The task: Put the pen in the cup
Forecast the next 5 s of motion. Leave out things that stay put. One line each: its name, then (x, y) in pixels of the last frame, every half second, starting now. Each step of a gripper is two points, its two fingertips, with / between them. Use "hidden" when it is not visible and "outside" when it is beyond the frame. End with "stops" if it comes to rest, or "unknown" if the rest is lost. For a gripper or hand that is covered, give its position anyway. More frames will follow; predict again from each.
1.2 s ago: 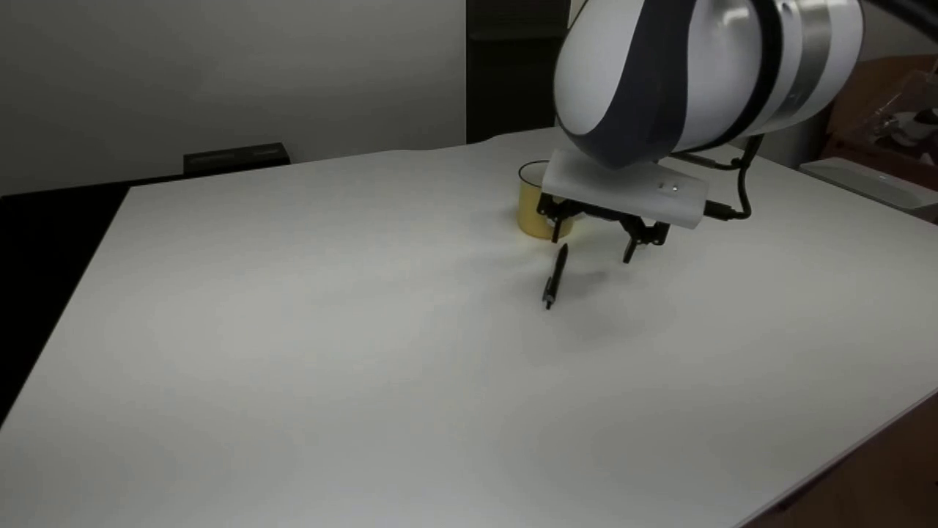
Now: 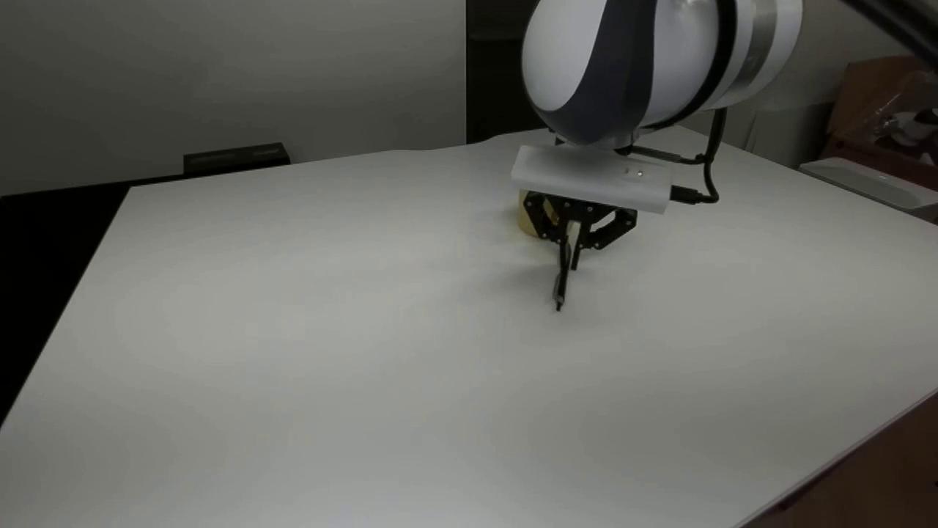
black pen: (563, 276) (563, 276) (558, 276) (558, 276) (558, 276) (558, 276) (558, 275) (554, 261) (555, 197) (559, 126) (555, 111)
gripper: (575, 265)/(563, 262) (566, 262)/(566, 261) (581, 267)/(553, 260) (601, 266)/(541, 252) (603, 268)/(539, 253) (588, 273)/(547, 262) (570, 265)/(561, 263) (563, 261)/(554, 258) (560, 197)/(550, 195) (567, 118)/(555, 116) (562, 120)/(551, 119)

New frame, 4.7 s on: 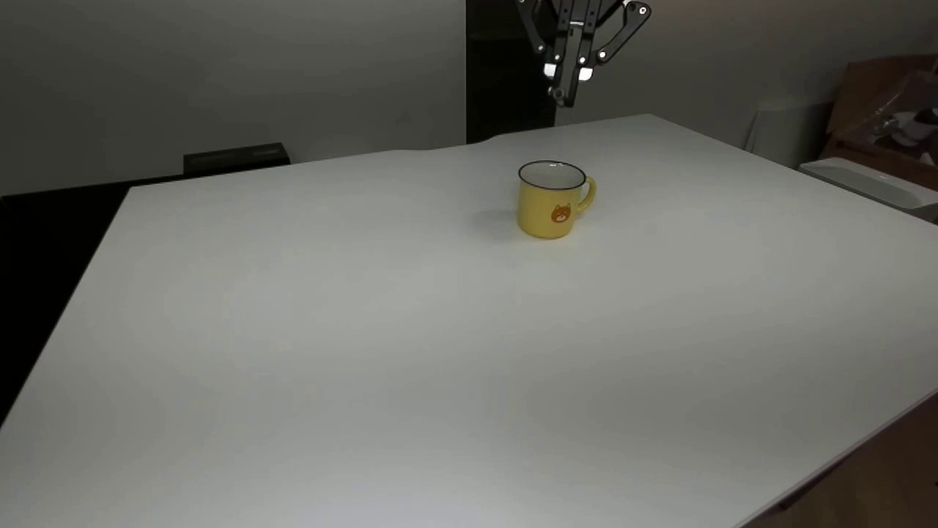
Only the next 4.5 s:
black pen: (561, 97) (549, 124) (532, 131) (543, 146) (555, 157) (550, 151) (544, 144) (540, 141) (544, 150) (544, 176)
gripper: (567, 108)/(556, 106) (557, 135)/(547, 134) (543, 146)/(533, 144) (553, 161)/(543, 160) (565, 175)/(556, 173) (535, 163)/(527, 160) (535, 154)/(528, 151) (548, 156)/(541, 153) (550, 166)/(543, 162) (558, 176)/(544, 169)

